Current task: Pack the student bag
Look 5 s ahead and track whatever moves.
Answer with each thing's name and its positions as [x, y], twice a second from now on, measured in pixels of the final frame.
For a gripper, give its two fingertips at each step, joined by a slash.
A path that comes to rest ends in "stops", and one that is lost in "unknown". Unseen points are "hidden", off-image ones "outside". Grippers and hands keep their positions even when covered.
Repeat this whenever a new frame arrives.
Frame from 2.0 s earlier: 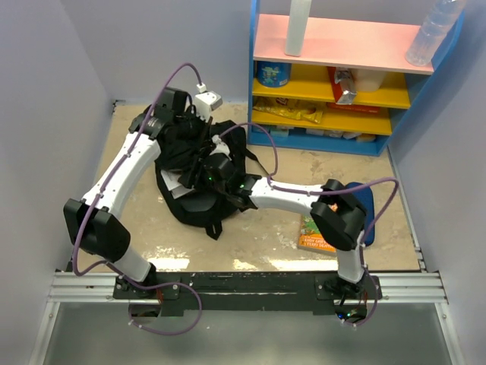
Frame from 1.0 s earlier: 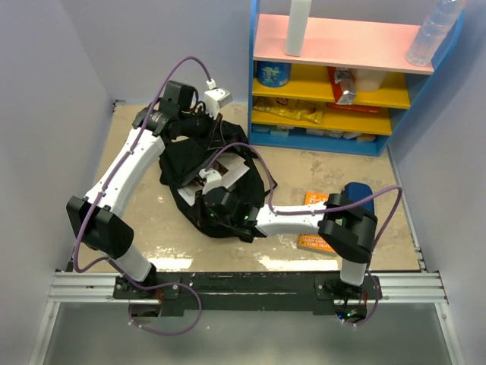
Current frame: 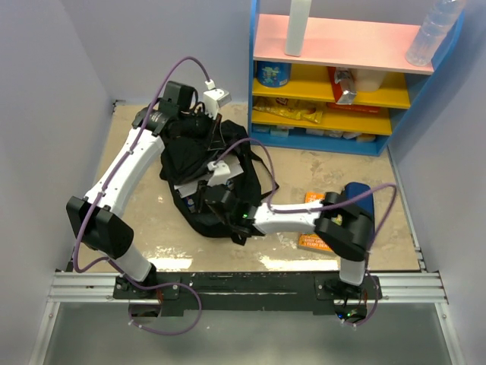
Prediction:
black backpack: [211, 179] [211, 179] [213, 178] [224, 189] [223, 192] [217, 193] [210, 195] stops
orange and green paperback: [321, 223] [321, 223] [321, 223] [321, 223] [321, 223] [321, 223] [321, 222] [306, 209] [303, 206] [302, 204] [294, 198]
white book with brown picture: [207, 171] [207, 171] [211, 172] [228, 184] [226, 187] [220, 189] [212, 190] stops
blue and white book: [209, 184] [209, 184] [215, 183] [232, 192] [231, 195] [225, 197] [217, 199] stops
robot's left gripper: [225, 145]/[225, 145] [225, 145]/[225, 145] [225, 144]/[225, 144] [225, 150]/[225, 150] [221, 155]/[221, 155] [217, 157]/[217, 157] [205, 157]/[205, 157] stops
robot's right gripper: [192, 196]/[199, 194] [229, 202]/[250, 201] [258, 198]/[258, 198] [265, 193]/[287, 200] [302, 193]/[326, 207] [312, 223]/[336, 237] [305, 228]/[325, 245] [288, 212]/[307, 227] [288, 186]/[308, 203] [304, 198]/[323, 215] [296, 198]/[308, 211]

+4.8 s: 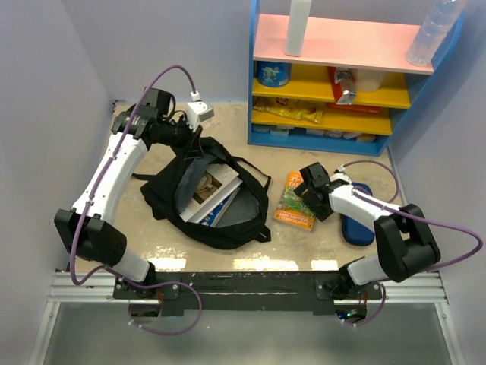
orange and green paperback: [298, 201] [283, 191] [289, 176] [274, 175] [242, 185] [224, 186] [216, 184] [212, 187] stops
robot's left gripper: [203, 154]/[203, 154] [204, 154]/[204, 154] [204, 152]/[204, 152] [212, 153]/[212, 153] [223, 153]/[223, 153] [226, 152]/[226, 152] [228, 151]/[228, 151] [228, 152]/[228, 152] [228, 152]/[228, 152] [231, 155]/[231, 155] [229, 158]/[229, 158]
robot's right gripper: [299, 197]/[315, 214] [286, 201]/[286, 201] [293, 188]/[293, 188] [298, 162]/[298, 162] [259, 181]/[259, 181] [242, 180]/[242, 180] [218, 184]/[219, 184] [233, 175]/[256, 189] [350, 166]/[367, 188] [361, 186]/[382, 202] [350, 192]/[373, 206]

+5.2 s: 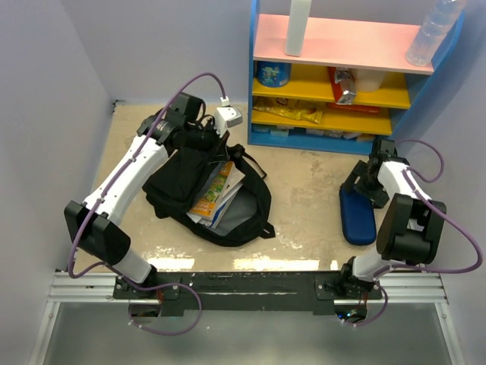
blue pencil case: [358, 214] [309, 199] [302, 198] [300, 198] [293, 199] [284, 201] [272, 196] [270, 192] [257, 184] [240, 180] [243, 199]
robot's right gripper: [347, 193]/[369, 207] [310, 177]/[327, 194] [300, 158]/[321, 172] [304, 189]/[328, 200] [292, 199]/[311, 215] [280, 206]/[295, 222] [274, 201]/[282, 208] [267, 203]/[276, 209] [279, 167]/[286, 170] [239, 201]/[247, 201] [238, 214]/[246, 215]

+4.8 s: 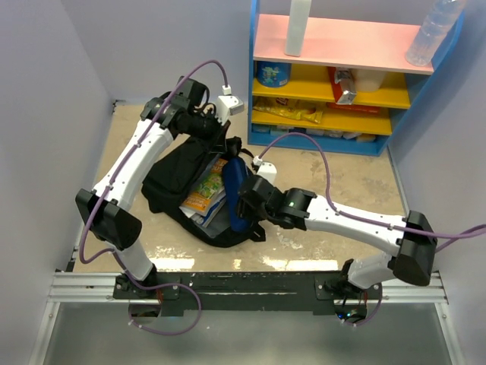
black backpack: [204, 192] [204, 189] [196, 186] [195, 188] [207, 194] stops
blue pencil case: [238, 195] [250, 205] [227, 193] [221, 195] [231, 202] [232, 203] [222, 203] stops
robot's left gripper: [226, 150]/[226, 150] [229, 148]/[229, 148] [229, 151]/[229, 151] [227, 155]/[227, 155] [232, 156]/[232, 156] [231, 157]/[231, 157] [235, 162]/[235, 162] [235, 172]/[235, 172] [235, 174]/[235, 174] stops
robot's right gripper: [237, 210]/[245, 210] [250, 222]/[258, 223] [225, 203]/[233, 204] [209, 207]/[222, 207] [231, 191]/[245, 191] [257, 192]/[258, 193] [230, 197]/[230, 197] [244, 200]/[254, 204] [248, 203]/[257, 204] [250, 208]/[260, 208] [260, 207]/[261, 207]

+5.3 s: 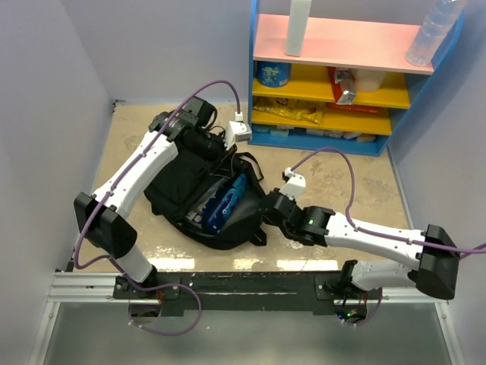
black backpack: [206, 195] [206, 197] [204, 201] [204, 202] [204, 202] [204, 202] [205, 203] [206, 204] stops
blue pencil case: [225, 203] [230, 213] [221, 228] [220, 229] [219, 230] [219, 230] [219, 231] [218, 232] [217, 233] hidden hidden
blue and white book: [209, 200] [207, 203] [204, 208] [204, 208] [204, 208] [204, 209] [204, 209] [205, 210] [207, 211] hidden hidden
robot's left gripper: [233, 176]/[233, 176] [231, 180]/[231, 180] [221, 183]/[221, 183] [224, 181]/[224, 181] [225, 179]/[225, 179] [225, 179]/[225, 179] [225, 179]/[225, 179] [225, 180]/[225, 180] [224, 181]/[225, 193] [227, 153]/[229, 176] [247, 159]/[238, 183]
robot's right gripper: [263, 209]/[263, 209] [261, 189]/[273, 192] [250, 180]/[263, 175] [245, 182]/[254, 181] [237, 195]/[245, 197] [232, 192]/[242, 194] [241, 192]/[243, 193] [248, 190]/[248, 190] [256, 192]/[256, 192] [262, 191]/[262, 191] [262, 192]/[262, 192]

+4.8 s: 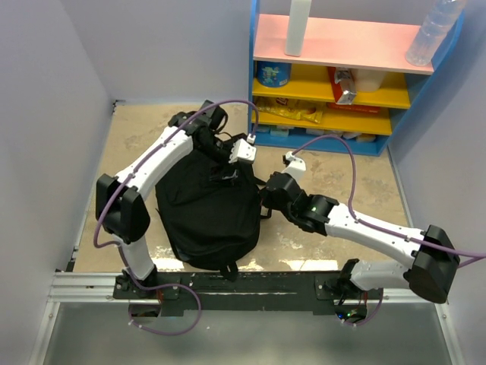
black backpack: [208, 206] [210, 206] [213, 206] [219, 205] [223, 203] [223, 197] [220, 200] [217, 209] [216, 212] stops
blue pencil case: hidden hidden hidden [230, 238] [233, 236] [242, 224] hidden hidden hidden hidden hidden
robot's left gripper: [240, 161]/[234, 184] [264, 166]/[251, 187] [257, 184]/[254, 188] [258, 183]/[258, 183] [260, 174]/[260, 175] [259, 171]/[259, 171] [218, 151]/[218, 152] [233, 169]/[234, 170] [235, 172]/[235, 172] stops
robot's right gripper: [262, 192]/[262, 192] [263, 194]/[263, 194] [263, 194]/[263, 194] [266, 193]/[266, 193] [273, 193]/[273, 193] [280, 194]/[280, 194] [284, 193]/[284, 193] [251, 156]/[268, 154] [248, 166]/[261, 159] [244, 180]/[252, 172] [251, 171]/[253, 169]

